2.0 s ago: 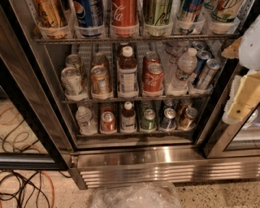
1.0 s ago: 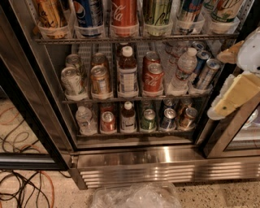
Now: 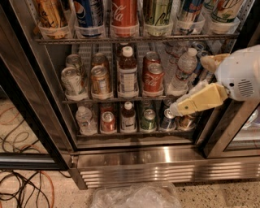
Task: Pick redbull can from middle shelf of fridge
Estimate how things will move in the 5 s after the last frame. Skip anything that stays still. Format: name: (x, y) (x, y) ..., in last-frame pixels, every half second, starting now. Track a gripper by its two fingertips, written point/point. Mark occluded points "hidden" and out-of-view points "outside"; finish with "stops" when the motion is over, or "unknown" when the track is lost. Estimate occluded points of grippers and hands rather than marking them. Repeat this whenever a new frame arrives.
robot gripper: (171, 110)/(201, 60) (168, 111)/(200, 61) (156, 113)/(194, 66) (160, 113)/(203, 80) (163, 114)/(211, 93) (164, 113)/(213, 95) (165, 113)/(216, 96) (166, 109)/(218, 94) (163, 104)/(214, 91) (163, 104)/(215, 91) (165, 101)/(218, 90)

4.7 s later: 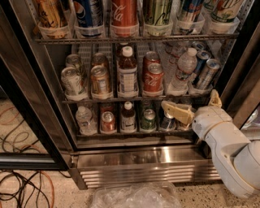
robot gripper: (162, 104)/(214, 91) (167, 99)/(220, 90) (171, 99)/(225, 90) (175, 99)/(229, 91) (179, 97)/(233, 91) (184, 94)/(225, 90) (189, 91)/(217, 89) (190, 90)/(214, 88) (184, 92)/(217, 89) (185, 89)/(213, 87) (188, 83)/(213, 83)

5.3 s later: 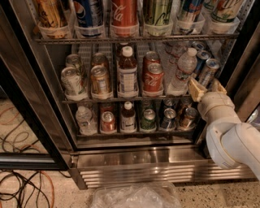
silver Red Bull can: (207, 74) (206, 74) (204, 74) (204, 74) (205, 74) (206, 73) (208, 72) (211, 67) (212, 65) (212, 66) (214, 66)
robot gripper: (191, 78)/(214, 79) (191, 77)/(214, 77) (191, 76)/(213, 76) (191, 75)/(212, 75) (193, 73)/(213, 75) (193, 72)/(214, 74) (195, 70)/(217, 73) (198, 67)/(220, 69) (199, 65)/(223, 68) stops

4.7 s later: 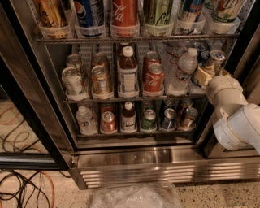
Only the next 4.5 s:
silver Red Bull can: (212, 66) (215, 67) (215, 67) (214, 67) (214, 74) (214, 79) (210, 80) (201, 85) (183, 98) (171, 108)
robot gripper: (199, 65)/(223, 69) (201, 66)/(225, 70) (201, 66)/(225, 70) (199, 67)/(224, 70) (198, 75)/(225, 76) (197, 81)/(226, 81) (193, 83)/(221, 81) (184, 88)/(213, 85) (166, 103)/(197, 95) (154, 114)/(186, 102)

